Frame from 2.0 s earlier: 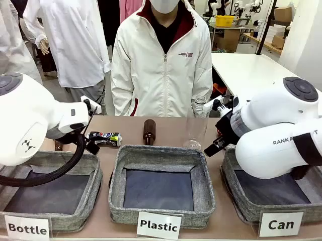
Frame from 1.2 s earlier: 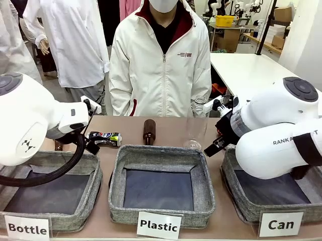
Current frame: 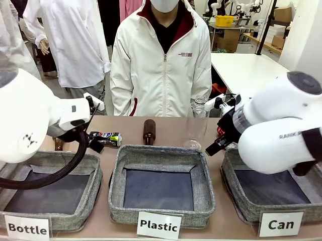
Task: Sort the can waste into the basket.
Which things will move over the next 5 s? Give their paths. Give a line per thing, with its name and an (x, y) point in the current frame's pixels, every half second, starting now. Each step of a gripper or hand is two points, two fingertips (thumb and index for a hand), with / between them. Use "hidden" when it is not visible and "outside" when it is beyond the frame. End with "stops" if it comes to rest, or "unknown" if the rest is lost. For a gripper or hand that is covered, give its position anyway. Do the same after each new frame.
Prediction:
large clear plastic bottle: (196, 124) (196, 124) (196, 124) (196, 124) (196, 124) (196, 124) (196, 124) (196, 124) (188, 130) (169, 146) (158, 184)
hand on the right: outside outside outside outside outside outside (197, 108)/(207, 115) (190, 117)/(205, 126) (178, 132)/(195, 142) (168, 150)/(177, 156) (164, 167)/(170, 173)
robot's left gripper: (102, 151)/(85, 140) (85, 129)/(72, 131) outside outside outside outside outside (73, 120)/(56, 122) (74, 121)/(56, 123) (98, 121)/(84, 115) (45, 125)/(46, 116)
robot's right gripper: (224, 142)/(207, 153) (243, 136)/(228, 137) (313, 126)/(309, 113) outside outside stops

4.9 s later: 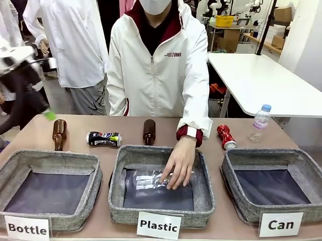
crushed black can: (104, 139) (104, 139) (104, 139) (104, 139) (104, 139) (104, 139) (103, 138) (83, 120) (43, 103) (7, 116) (15, 112)
brown glass bottle: (149, 133) (149, 133) (149, 133) (149, 133) (149, 133) (149, 133) (149, 133) (149, 133) (149, 133) (150, 133) (129, 114)
hand on the left: outside outside outside outside outside outside outside outside (156, 125)/(150, 133) (157, 132)/(146, 141) (135, 107)/(130, 116)
hand on the right: (160, 182)/(168, 188) (179, 108)/(180, 113) outside outside outside outside outside outside outside outside outside
robot's left gripper: (53, 120)/(51, 113) (72, 136)/(80, 122) (87, 136)/(97, 124) (99, 142)/(104, 129) (104, 148)/(107, 134) (107, 147)/(108, 140) (105, 144)/(106, 141) (94, 128)/(94, 122) (45, 110)/(47, 106) (6, 130)/(12, 123) (16, 124)/(22, 118)

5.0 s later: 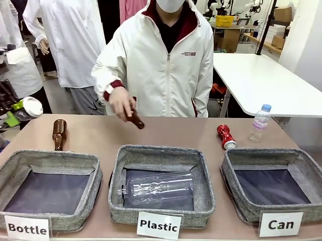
crushed black can: (15, 112) hidden hidden hidden hidden (107, 88) (201, 112) (269, 145) (293, 158) (293, 166) (296, 190)
brown glass bottle: (129, 114) (74, 152) (62, 187) (53, 189) (48, 193) (48, 193) (52, 190) (56, 186) (56, 186) (54, 188) (53, 189)
small water bottle with blue cap: (260, 124) (260, 124) (260, 124) (260, 124) (260, 124) (260, 124) (260, 124) (260, 124) (260, 124) (259, 123) (246, 119)
hand on the left: (135, 107)/(130, 116) (83, 141)/(71, 154) (70, 175)/(59, 194) (94, 118)/(90, 123) (127, 112)/(123, 115) (141, 110)/(137, 112) (139, 114)/(134, 117) (135, 117)/(131, 119) outside outside outside
hand on the right: outside outside outside outside outside outside outside outside outside (246, 126)/(261, 129) (238, 125)/(248, 131)
robot's left gripper: (16, 124)/(22, 118) outside outside outside outside (78, 86)/(82, 79) (215, 118)/(211, 107) (269, 157)/(265, 147) (299, 170)/(294, 159) (302, 166)/(295, 148) (299, 163)/(291, 137)

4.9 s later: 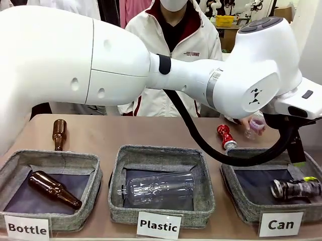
small water bottle with blue cap: (257, 122) (202, 107) (169, 121) (158, 156) (153, 172) stops
brown glass bottle: (59, 135) (59, 135) (59, 135) (59, 135) (59, 135) (59, 135) (59, 135) (59, 135) (59, 135) (60, 133) (62, 123)
hand on the left: outside outside outside outside outside outside outside outside outside (120, 106)/(114, 110) (103, 108)/(93, 112)
hand on the right: (248, 129)/(260, 135) (198, 110)/(202, 118) (170, 120)/(177, 129) (156, 150)/(162, 156) (164, 117)/(167, 125) (179, 117)/(185, 120) outside outside outside outside outside
robot's left gripper: (300, 164)/(292, 138) (301, 155)/(291, 130) (302, 137)/(290, 114) (298, 152)/(287, 128) (312, 171)/(300, 145) (288, 145)/(277, 124) (202, 92)/(195, 88) (104, 79)/(103, 87) (8, 91)/(19, 108) outside/(4, 117) outside/(5, 114)
robot's right gripper: outside outside outside outside outside outside outside (290, 134)/(299, 106) (260, 122)/(273, 90) (257, 121)/(266, 91) (257, 121)/(266, 91)

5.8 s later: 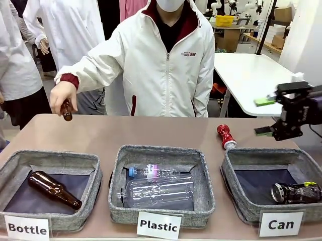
brown glass bottle: (65, 106) (66, 131) (55, 153) (44, 176) (33, 198) (30, 202) stops
hand on the left: (76, 110)/(59, 115) (78, 128)/(65, 139) (95, 119)/(86, 128) (113, 109)/(106, 116) (130, 100)/(127, 105) outside outside outside outside outside outside
robot's left gripper: outside/(5, 115) outside outside outside outside (19, 127)/(26, 144) (51, 139)/(54, 156) (45, 138)/(49, 155) stops
robot's right gripper: (255, 130)/(257, 101) (242, 125)/(220, 108) (244, 124)/(220, 109) (244, 124)/(220, 109) (246, 121)/(221, 109) (240, 118)/(217, 111) (240, 128)/(219, 127) (232, 134)/(211, 133) (231, 140)/(214, 139) (229, 141)/(216, 140) (226, 142)/(221, 141)

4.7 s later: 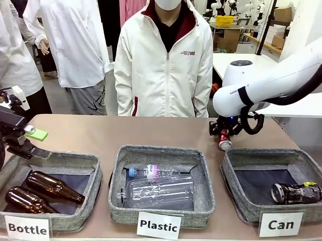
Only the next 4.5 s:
crushed red can: (224, 137) (225, 130) (234, 123) (261, 134) (291, 153) (288, 145) (269, 170) stops
robot's right gripper: (223, 142)/(222, 142) (226, 140)/(220, 140) (233, 126)/(227, 126) (253, 140)/(249, 141) (280, 155)/(279, 159) (280, 140)/(278, 155) (278, 142)/(277, 154) (278, 141)/(275, 157) (280, 142)/(286, 135) (287, 138)/(301, 119)

